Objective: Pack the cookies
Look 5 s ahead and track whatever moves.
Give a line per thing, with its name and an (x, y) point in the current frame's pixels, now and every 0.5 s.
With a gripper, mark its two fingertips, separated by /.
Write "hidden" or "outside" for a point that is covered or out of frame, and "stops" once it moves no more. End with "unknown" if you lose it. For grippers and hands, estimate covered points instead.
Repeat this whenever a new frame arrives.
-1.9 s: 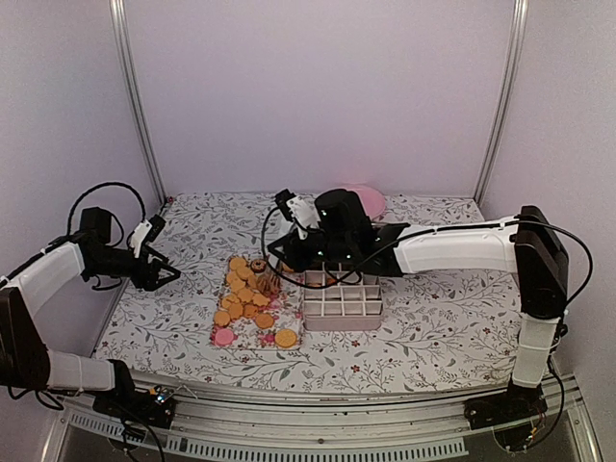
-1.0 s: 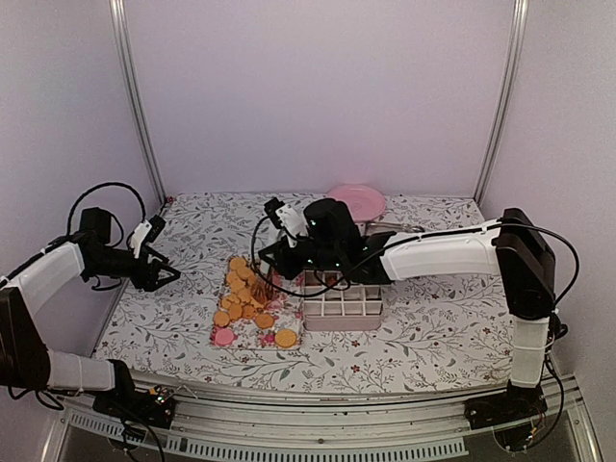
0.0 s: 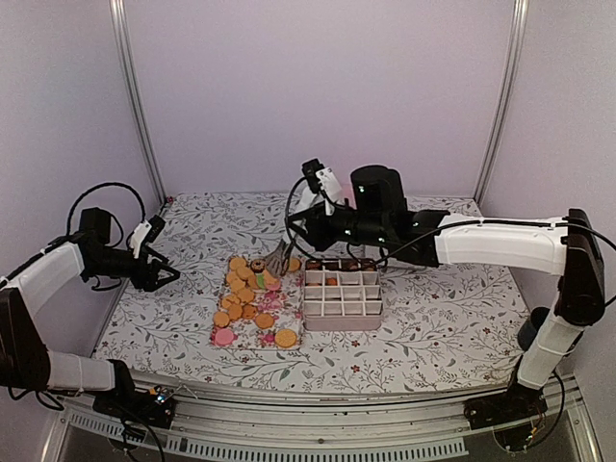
white-handled metal tongs: (292, 234) (365, 218) (369, 237) (368, 238) (364, 238) (361, 229) (298, 216) (275, 244) (271, 251) (277, 242) (280, 238)
orange cookie: (273, 272) (347, 254) (356, 275) (355, 278) (352, 279) stops
pink cookie: (272, 283) (272, 283) (272, 283) (272, 283) (272, 283) (272, 283) (272, 283) (272, 283) (272, 282) (274, 273) (277, 270)
robot's right gripper: (288, 220)/(295, 216) (362, 205)/(370, 202) (361, 228)/(369, 224) (358, 230)/(365, 226) (354, 230)/(362, 225) (351, 221)/(361, 215) (279, 213)/(290, 205) (261, 247)/(272, 238) (262, 245)/(269, 239) (268, 236)/(275, 230) (272, 231)/(278, 226)

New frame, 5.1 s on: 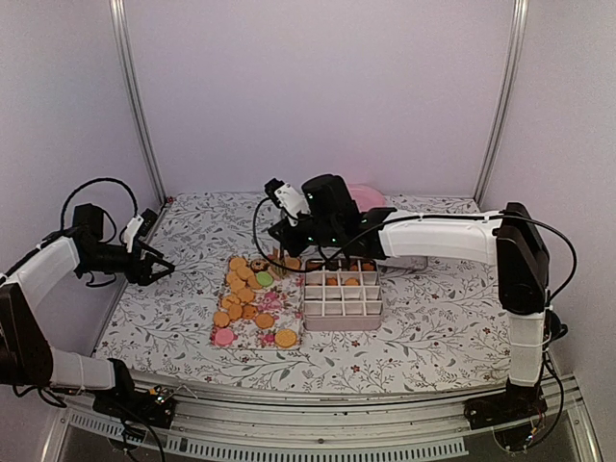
white-handled metal tongs: (281, 237) (277, 241) (281, 237) (340, 240) (379, 243) (379, 243) (375, 240) (341, 235) (258, 249) (237, 269) (236, 269)
pink cookie: (278, 269) (276, 271) (278, 270) (336, 273) (374, 276) (375, 279) (370, 282) (370, 283) (370, 283) hidden hidden
robot's right gripper: (271, 231)/(277, 226) (269, 237)/(275, 232) (271, 230)/(277, 225) (346, 206)/(354, 201) (374, 239)/(381, 235) (375, 236)/(382, 231) (370, 237)/(380, 230) (358, 214)/(369, 207) (243, 250)/(253, 239) (228, 269)/(238, 259) (224, 275)/(234, 265)

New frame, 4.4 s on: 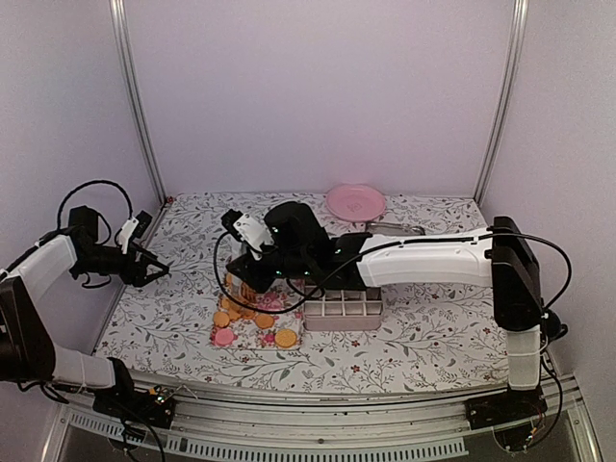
white-handled metal tongs: (238, 269) (237, 269) (236, 269) (246, 258) (308, 229) (327, 247) (323, 242) (317, 238) (254, 263) (235, 297) (221, 291)
orange cookie: (235, 311) (235, 311) (235, 310) (247, 298) (298, 267) (321, 284) (317, 290) (314, 296) (314, 296) (314, 296) hidden
robot's right gripper: (229, 268)/(239, 257) (224, 275)/(235, 264) (226, 270)/(229, 267) (237, 250)/(241, 246) (315, 221)/(320, 217) (321, 239)/(327, 235) (316, 244)/(323, 239) (308, 228)/(317, 221) (232, 260)/(241, 251) (217, 269)/(226, 259) (222, 280)/(227, 274)

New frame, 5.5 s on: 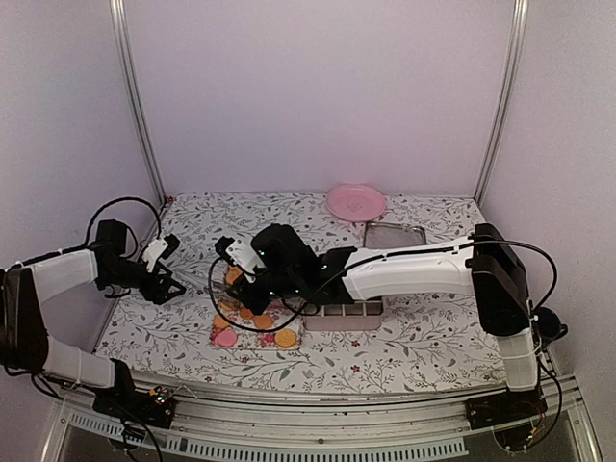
white-handled metal tongs: (208, 285) (212, 287) (214, 288) (210, 287) (208, 287) (206, 283) (204, 276) (188, 233) (191, 217) (191, 214) (185, 214)
robot's left gripper: (171, 275)/(184, 290) (178, 256)/(191, 271) (178, 269)/(191, 283) (175, 267)/(189, 282) (173, 270)/(188, 285) (172, 273)/(187, 287) (170, 263)/(185, 276) (171, 228)/(185, 234) (175, 224)/(185, 226) (181, 219)/(187, 216) (180, 218)/(183, 215)
robot's right gripper: (230, 292)/(237, 284) (242, 289)/(251, 281) (241, 288)/(248, 281) (241, 296)/(246, 291) (239, 295)/(241, 294) (236, 295)/(238, 293) (235, 290)/(235, 290) (217, 258)/(217, 258) (214, 249)/(214, 249) (207, 248)/(207, 248) (203, 249)/(204, 249)

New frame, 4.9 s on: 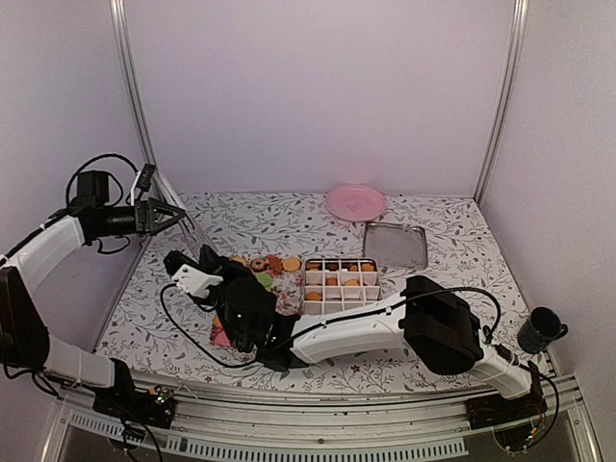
white-handled metal tongs: (185, 214) (184, 214) (185, 215) (186, 215) (185, 213) (167, 208) (182, 224) (185, 228) (188, 229) stops
robot's left gripper: (180, 217)/(184, 213) (181, 223)/(183, 222) (181, 226)/(183, 225) (178, 226)/(180, 225) (175, 227)/(176, 227) (165, 208)/(166, 208) (187, 226)/(187, 226) (190, 229)/(190, 229) stops
robot's right gripper: (204, 249)/(204, 249) (203, 249)/(203, 249) (204, 251)/(204, 251) (203, 254)/(203, 254) (201, 260)/(203, 257) (166, 279)/(184, 254) (210, 230)/(217, 219) (190, 259)/(196, 251) (183, 248)/(190, 243) (179, 245)/(183, 242) (180, 252)/(181, 251)

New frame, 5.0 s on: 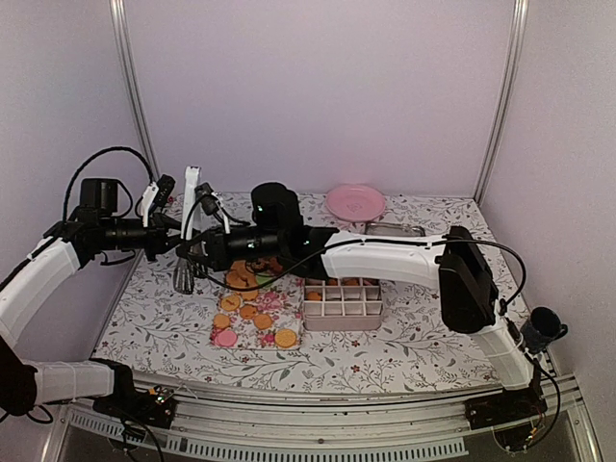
white-handled metal tongs: (191, 230) (190, 229) (190, 227) (190, 226) (193, 229) (197, 237) (205, 241) (207, 238) (204, 229) (203, 235) (203, 237)
robot's left gripper: (194, 232)/(194, 232) (194, 233)/(194, 233) (194, 230)/(194, 230) (194, 229)/(194, 229) (197, 230)/(197, 230) (195, 233)/(195, 233) (197, 226)/(197, 226) (184, 219)/(190, 232) (186, 242)/(192, 266) (188, 243)/(189, 276) (183, 239)/(187, 273)
robot's right gripper: (180, 251)/(180, 251) (186, 245)/(191, 241) (188, 239)/(193, 236) (192, 238)/(197, 236) (181, 232)/(184, 230) (186, 245)/(187, 245) (199, 254)/(200, 254) (200, 246)/(200, 246) (199, 236)/(199, 236) (198, 249)/(197, 249) (199, 247)/(199, 247)

